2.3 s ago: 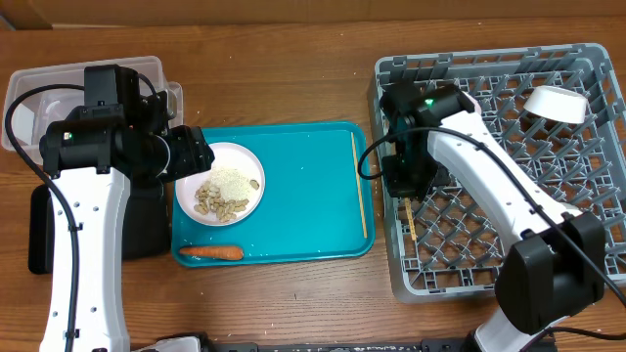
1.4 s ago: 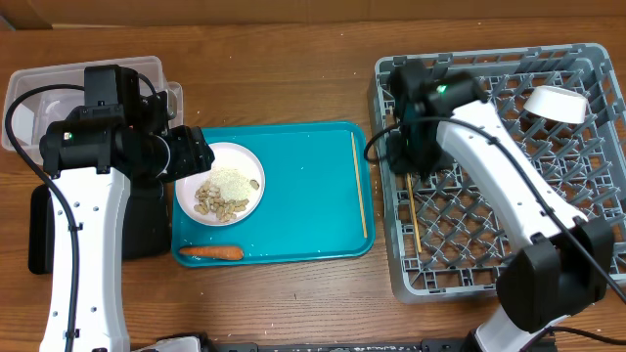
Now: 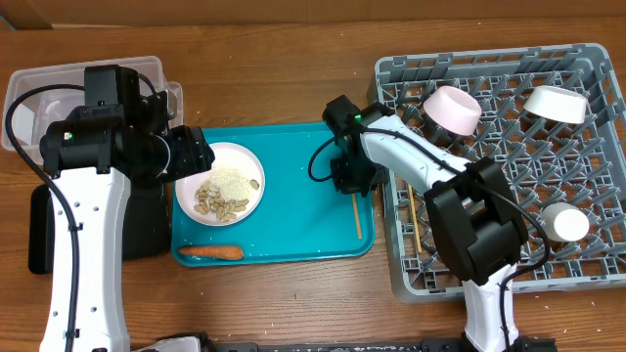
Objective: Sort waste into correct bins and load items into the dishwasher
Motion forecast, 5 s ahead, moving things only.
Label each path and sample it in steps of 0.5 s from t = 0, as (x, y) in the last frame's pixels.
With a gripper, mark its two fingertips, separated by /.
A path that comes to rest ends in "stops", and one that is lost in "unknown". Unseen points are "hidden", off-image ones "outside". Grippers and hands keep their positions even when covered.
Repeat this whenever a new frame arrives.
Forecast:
wooden chopstick: (353, 186) (360, 177) (389, 153) (403, 156) (403, 162) stops
robot's left gripper: (180, 168)/(213, 156) (180, 169)/(213, 157) (180, 168)/(213, 157) (180, 169)/(213, 157) (188, 165)/(225, 155) (241, 164)/(280, 160) (253, 169)/(287, 160) (260, 176)/(293, 166) (261, 188)/(295, 182) (259, 190)/(289, 186) (262, 188)/(278, 186)
robot's right gripper: (350, 192)/(356, 191) (357, 198)/(358, 198) (407, 159)/(407, 159) (401, 182)/(411, 181) (437, 135)/(464, 138) (490, 141)/(516, 151) (489, 140)/(515, 151) (489, 140)/(515, 151) (488, 141)/(515, 151) (488, 141)/(515, 151) (485, 144)/(512, 155)

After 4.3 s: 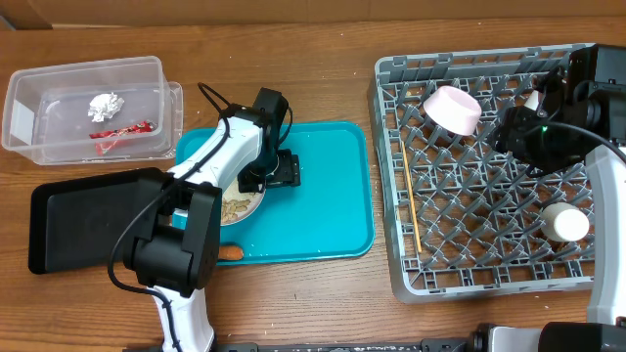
pink plate: (220, 184) (220, 184) (223, 184) (223, 186) (218, 193) (216, 195) (213, 194) (209, 187) (202, 189) (177, 199) (156, 207)
rice and peanut scraps: (225, 194) (225, 194) (228, 194) (228, 197) (223, 203) (221, 205) (218, 204) (214, 197) (208, 200) (184, 212) (163, 222)
robot's left gripper: (258, 190)/(292, 185) (260, 189)/(283, 186) (265, 188)/(273, 187) (267, 187)/(269, 187) (262, 194)/(262, 194) (260, 195)/(260, 195) (257, 192)/(258, 192) (255, 180)/(255, 180) (246, 190)/(247, 190) (227, 190)/(228, 190) (209, 203)/(210, 203)
robot's right gripper: (488, 141)/(515, 151) (487, 142)/(513, 152) (485, 145)/(512, 155) (485, 147)/(511, 158) (485, 154)/(511, 164) (486, 155)/(512, 166) (486, 155)/(512, 166) (487, 156)/(513, 166) stops

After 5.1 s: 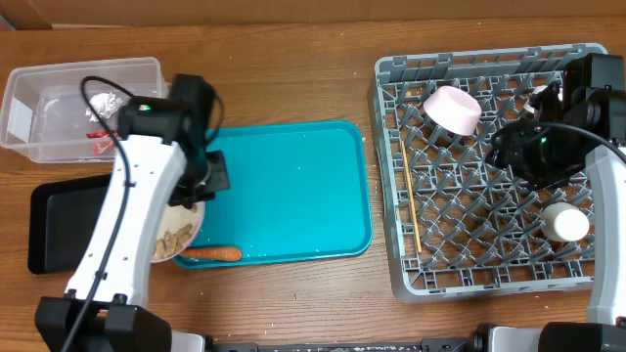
pink plate: (153, 208) (119, 202) (113, 197) (113, 192) (113, 185) (114, 182) (206, 164) (259, 188) (280, 198) stops
rice and peanut scraps: (159, 224) (124, 222) (119, 224) (122, 226) stops
robot's left gripper: (204, 198)/(205, 198) (164, 178)/(165, 178) (151, 172)/(151, 171) (126, 172)/(126, 172) (114, 169)/(115, 169) (115, 168)/(116, 168) (209, 159)/(209, 159) (314, 189)/(314, 189) (272, 180)/(319, 181) (163, 193)/(211, 166) (135, 205)/(178, 169)
robot's right gripper: (487, 161)/(513, 172) (487, 161)/(513, 172) (487, 161)/(513, 172) (487, 161)/(513, 172) (487, 161)/(513, 172) (487, 161)/(513, 172) (487, 159)/(513, 170) (486, 159)/(514, 170) (476, 147)/(525, 166) (373, 135)/(416, 134) (309, 183)/(346, 175)

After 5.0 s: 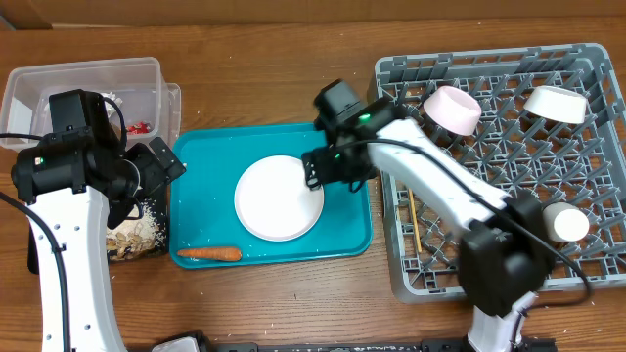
pink plate: (279, 198) (320, 141) (361, 84) (553, 22) (557, 73) (524, 101) (504, 110) (487, 117) stops
robot's left gripper: (135, 205)/(178, 169) (136, 206)/(179, 169) (136, 206)/(179, 169) (135, 205)/(178, 168) (135, 205)/(178, 168) (135, 205)/(178, 168) (135, 205)/(178, 168) (138, 214)/(181, 177) (202, 244)/(245, 215) (207, 274)/(238, 236) (203, 265)/(232, 227)
robot's right gripper: (309, 183)/(346, 175) (323, 199)/(325, 198) (379, 119)/(379, 119) (576, 66)/(577, 66) (576, 113)/(576, 113) (551, 139)/(551, 139) (452, 143)/(486, 150) (480, 126)/(535, 147) (495, 142)/(545, 167) stops

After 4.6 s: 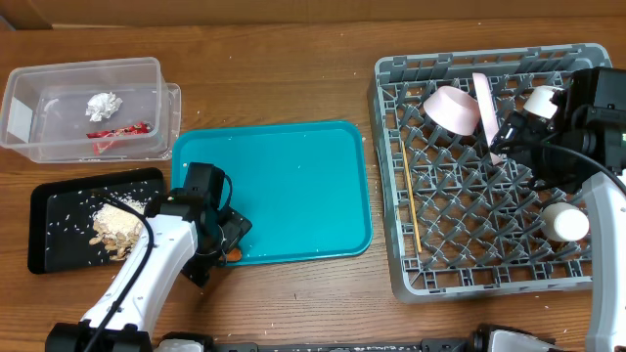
orange carrot: (210, 253) (210, 253) (210, 253) (210, 251) (210, 251) (214, 243) (217, 236) (222, 231) (143, 198) (108, 226) (113, 229)
robot's left gripper: (207, 273)/(238, 235) (202, 265)/(231, 227) (203, 272)/(231, 234) (204, 279)/(235, 243) (200, 260)/(234, 225) (203, 260)/(236, 227) (208, 240)/(226, 222) (214, 227)/(219, 223) (141, 193)/(145, 188) (97, 226)/(100, 220) (98, 239)/(111, 215)

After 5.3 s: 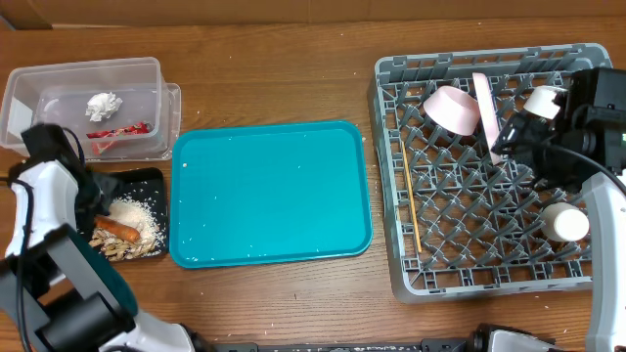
robot's left gripper: (96, 222)/(114, 195) (175, 186)/(221, 170) (181, 211)/(232, 204) (171, 240)/(227, 238) (175, 266)/(229, 263) (176, 266)/(229, 263) (176, 267)/(229, 263) (176, 267)/(230, 263) (176, 267)/(230, 263) (176, 267)/(230, 263) (174, 247)/(228, 245)
robot's right gripper: (497, 140)/(547, 166) (416, 144)/(463, 145) (435, 156)/(486, 160) (454, 209)/(508, 210) (453, 219)/(507, 221) (460, 220)/(515, 220) (455, 197)/(507, 191) (443, 202)/(493, 194) stops

